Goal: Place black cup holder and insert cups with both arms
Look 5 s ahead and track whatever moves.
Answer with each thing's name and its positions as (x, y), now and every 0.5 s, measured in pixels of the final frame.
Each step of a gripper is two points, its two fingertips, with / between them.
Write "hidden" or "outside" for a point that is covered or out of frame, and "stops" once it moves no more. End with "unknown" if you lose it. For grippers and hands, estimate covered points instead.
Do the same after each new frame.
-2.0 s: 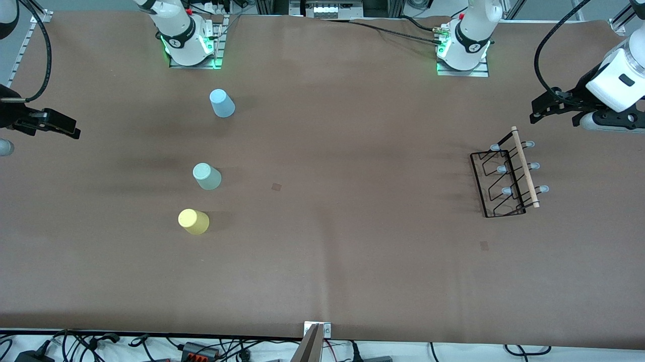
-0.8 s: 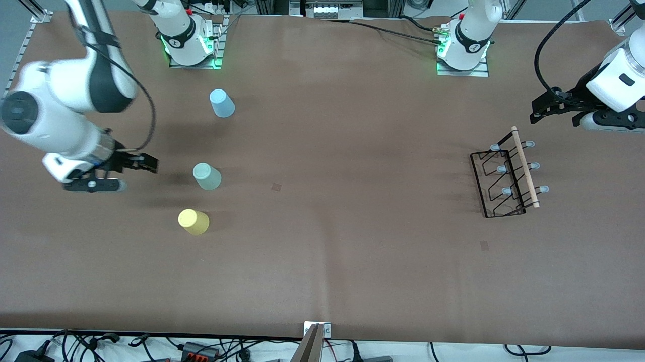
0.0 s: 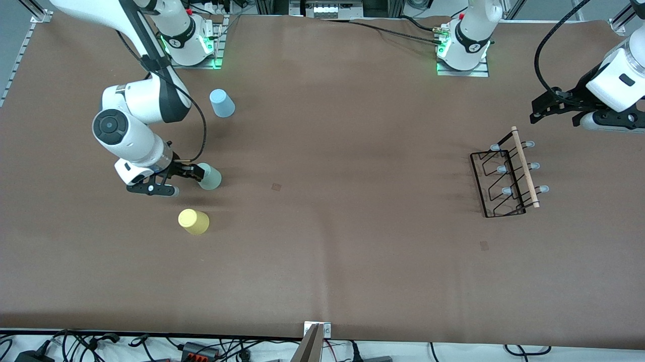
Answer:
black wire cup holder with wooden handle: (507, 178) (507, 178) (507, 178) (507, 178) (507, 178) (507, 178) (507, 178) (507, 178) (492, 178) (430, 184) (375, 177)
robot's left gripper: (533, 120)/(572, 122) (533, 120)/(572, 122) (533, 120)/(572, 122) (532, 119)/(571, 122) (523, 129)/(559, 131) (517, 167)/(550, 168) (510, 166)/(535, 165) (517, 161)/(522, 161) (516, 165)/(522, 165) (446, 170)/(452, 171) (373, 156)/(379, 156)
robot's right gripper: (171, 176)/(198, 179) (174, 177)/(202, 180) (173, 177)/(201, 180) (174, 177)/(201, 180) (177, 176)/(204, 179) (177, 176)/(204, 179) (177, 176)/(204, 179) (178, 176)/(205, 179) (178, 176)/(205, 179) (178, 176)/(205, 179) (186, 177)/(212, 179)

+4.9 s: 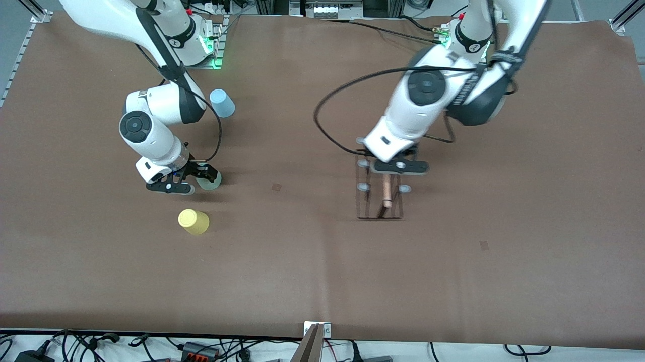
black wire cup holder with wooden handle: (381, 179) (350, 171) (341, 167) stops
pale green cup: (208, 176) (208, 176) (208, 176) (208, 176) (209, 165) (211, 155) (247, 145) (318, 134) (324, 133) (323, 136) (322, 143)
robot's left gripper: (380, 158)/(385, 158) (350, 151)/(355, 151) (339, 150)/(344, 150) (337, 149)/(342, 149) (336, 149)/(343, 149) (329, 146)/(355, 146) (385, 147)/(417, 148) (448, 148)/(482, 152) (487, 141)/(526, 149) (503, 143)/(543, 151) (519, 135)/(558, 140)
robot's right gripper: (185, 178)/(211, 180) (190, 175)/(216, 177) (192, 176)/(217, 178) (195, 178)/(217, 179) (190, 172)/(209, 173) (178, 152)/(200, 152) (236, 140)/(258, 145) (306, 129)/(326, 137) (314, 127)/(333, 135) (311, 131)/(331, 139) (301, 132)/(328, 143)

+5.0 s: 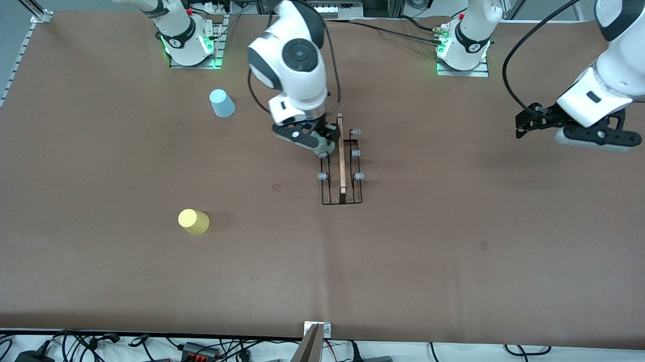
yellow cup: (193, 221) (193, 221) (193, 221) (193, 221) (193, 221) (193, 221) (197, 205) (257, 174) (293, 176) (316, 175) (321, 178)
robot's left gripper: (519, 135)/(558, 140) (522, 128)/(561, 130) (526, 132)/(566, 134) (534, 133)/(575, 134) (539, 127)/(580, 128) (537, 120)/(578, 120) stops
robot's right gripper: (301, 132)/(328, 143) (215, 172)/(245, 177) (171, 201)/(201, 197) (169, 220)/(198, 215) (174, 222)/(202, 217) (181, 222)/(200, 218) (181, 203)/(202, 201) (244, 167)/(266, 170) (281, 167)/(303, 171) (303, 168)/(325, 170) (309, 172)/(329, 174)

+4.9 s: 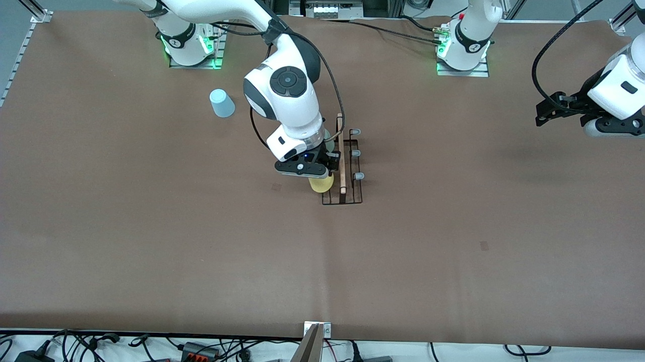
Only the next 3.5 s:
robot's right gripper: (308, 172)/(329, 174) (308, 170)/(334, 173) (234, 177)/(268, 180) (66, 154)/(104, 161) (10, 137)/(50, 146) (25, 141)/(66, 146) (26, 138)/(66, 143) (25, 134)/(66, 139)

